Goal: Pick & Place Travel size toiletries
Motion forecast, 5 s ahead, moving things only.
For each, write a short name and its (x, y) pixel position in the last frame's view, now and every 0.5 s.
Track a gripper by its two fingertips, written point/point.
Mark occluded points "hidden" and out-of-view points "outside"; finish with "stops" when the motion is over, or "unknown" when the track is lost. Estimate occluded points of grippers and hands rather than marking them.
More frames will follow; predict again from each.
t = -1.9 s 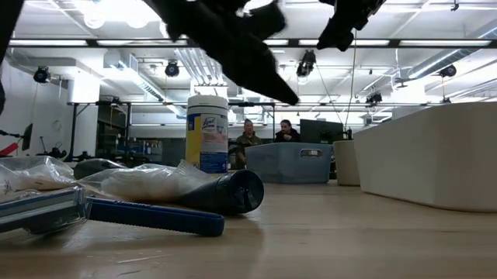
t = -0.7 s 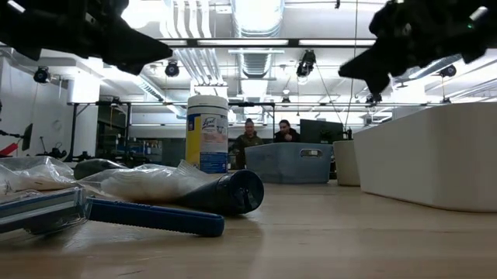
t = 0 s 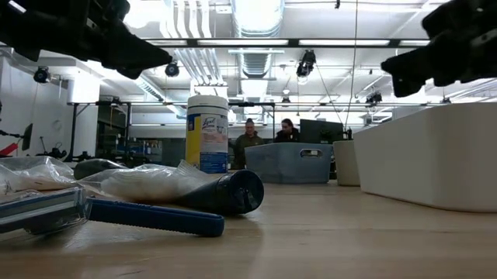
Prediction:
dark gray toiletry tube: (109, 171) (109, 171) (109, 171) (109, 171) (109, 171) (108, 171) (103, 172) (110, 167) (148, 144) (184, 112) (203, 89)
robot's left gripper: (171, 58)/(168, 55) (168, 68)/(165, 64) (151, 101)/(148, 99) (141, 115)/(133, 112) (134, 148)/(121, 148) (129, 162)/(114, 166) (121, 180)/(103, 188) (120, 179)/(109, 184) (158, 151)/(155, 155) (194, 114)/(196, 113) (211, 93)/(213, 92)
robot's right gripper: (386, 64)/(382, 66) (409, 63)/(399, 67) (410, 67)/(397, 72) (412, 66)/(395, 73) (413, 66)/(395, 73) (410, 67)/(397, 72) (408, 68)/(399, 72) (405, 69)/(401, 71) (406, 69)/(400, 71) (406, 69)/(397, 73) (408, 68)/(396, 73)

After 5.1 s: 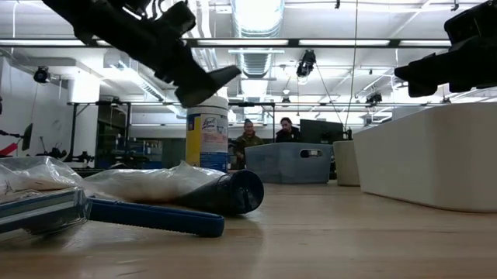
dark gray toiletry tube: (206, 85) (233, 47) (263, 59) (270, 77) (268, 84) (265, 89) (257, 98) (260, 93) (260, 91) (261, 92) (264, 96)
robot's left gripper: (215, 88)/(217, 87) (242, 51)/(246, 45) (268, 61)/(275, 59) (273, 79)/(279, 81) (271, 82)/(277, 84) (267, 88)/(273, 92) (260, 94)/(262, 105) (264, 88)/(266, 100) (266, 85)/(268, 96) stops
robot's right gripper: (408, 68)/(395, 73) (410, 67)/(394, 74) (409, 60)/(394, 73) (390, 77)/(384, 91) (375, 74)/(371, 97) (338, 68)/(340, 85) (299, 83)/(306, 96) (275, 81)/(283, 95) (263, 78)/(269, 91) (264, 81)/(267, 87) (267, 86)/(270, 93)

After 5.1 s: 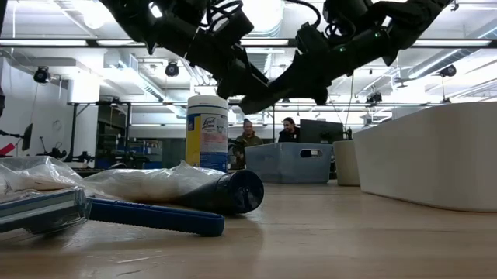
dark gray toiletry tube: (265, 97) (283, 96) (320, 105) (350, 117) hidden hidden hidden hidden hidden hidden hidden
robot's left gripper: (264, 81)/(268, 93) (253, 73)/(255, 83) (250, 77)/(253, 86) (250, 77)/(253, 86) (249, 77)/(253, 86) (249, 78)/(253, 87) (249, 78)/(253, 87) (248, 81)/(251, 89) (248, 81)/(249, 87) (242, 84)/(242, 89) (207, 124)/(205, 128)
robot's right gripper: (269, 90)/(272, 96) (286, 90)/(289, 96) (320, 99)/(325, 103) (353, 113)/(360, 114) (357, 133)/(365, 133) (354, 143)/(364, 142) (350, 141)/(364, 140) (343, 139)/(357, 141) (331, 124)/(344, 131) (324, 108)/(332, 117) (324, 96)/(329, 108)

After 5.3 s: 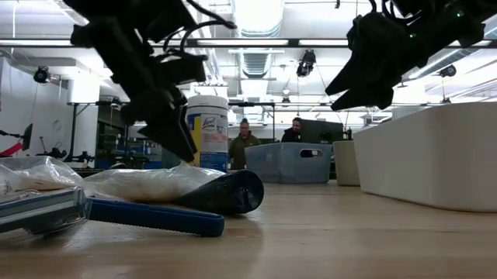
clear bag of cotton balls: (186, 179) (186, 179) (193, 180) (227, 145) (263, 97) (281, 59) (283, 50) (284, 53) (290, 60) (309, 67) (347, 64)
robot's left gripper: (193, 149)/(190, 157) (196, 160)/(198, 165) (188, 170)/(189, 171) (221, 137)/(221, 137) (262, 78)/(262, 78) (276, 45)/(276, 45) (279, 34)/(279, 34) (278, 36)/(278, 36) (271, 49)/(275, 46) (241, 55)/(243, 49) (221, 52)/(221, 46)
robot's right gripper: (326, 93)/(330, 108) (325, 87)/(329, 106) (317, 71)/(321, 93) (309, 55)/(313, 77) (307, 45)/(311, 71) (307, 29)/(309, 63) (309, 29)/(309, 54) (308, 40)/(308, 42) (310, 43)/(310, 44) (329, 50)/(329, 50) (359, 43)/(359, 43)

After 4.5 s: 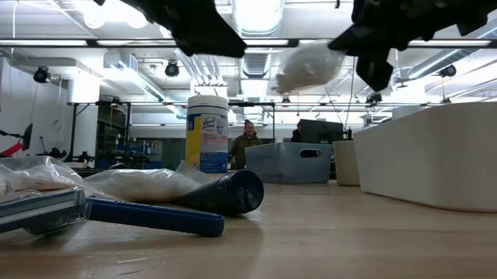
clear bag of cotton balls: (309, 67) (347, 64) (426, 70) hidden hidden hidden hidden hidden hidden hidden hidden
robot's left gripper: (241, 55)/(243, 49) (221, 52)/(221, 46) (212, 71)/(211, 65) (212, 71)/(211, 67) (212, 71)/(211, 67) (212, 71)/(211, 66) (211, 72)/(210, 64) (211, 72)/(209, 64) (208, 76)/(205, 69) (206, 74)/(200, 64) (190, 87)/(179, 78)
robot's right gripper: (329, 50)/(329, 50) (359, 43)/(359, 43) (424, 54)/(424, 54) outside outside outside outside outside outside outside (468, 50)/(466, 75)

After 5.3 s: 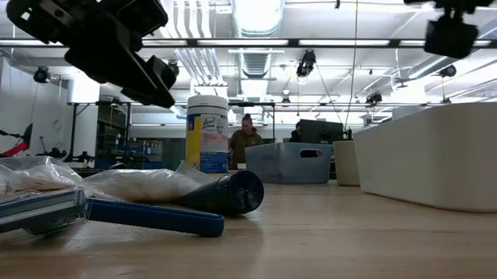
clear bag of cotton pads: (140, 186) (140, 186) (176, 151) (212, 115) (242, 83) (251, 62) (260, 41) (265, 28) (269, 22) (273, 25) (284, 33)
robot's left gripper: (172, 103)/(156, 93) (161, 154)/(146, 148) (164, 186)/(154, 186) (183, 142)/(183, 142) (241, 69)/(241, 69) (252, 49)/(252, 49) (260, 26)/(260, 26) (269, 4)/(269, 3) (269, 3)/(269, 2) (269, 5)/outside (265, 21)/(265, 4)
robot's right gripper: (438, 9)/(428, 47) outside outside outside outside outside/(289, 2) (294, 2)/(275, 18) outside/(285, 1) outside (291, 2)/(291, 2) (301, 6)/(301, 6)

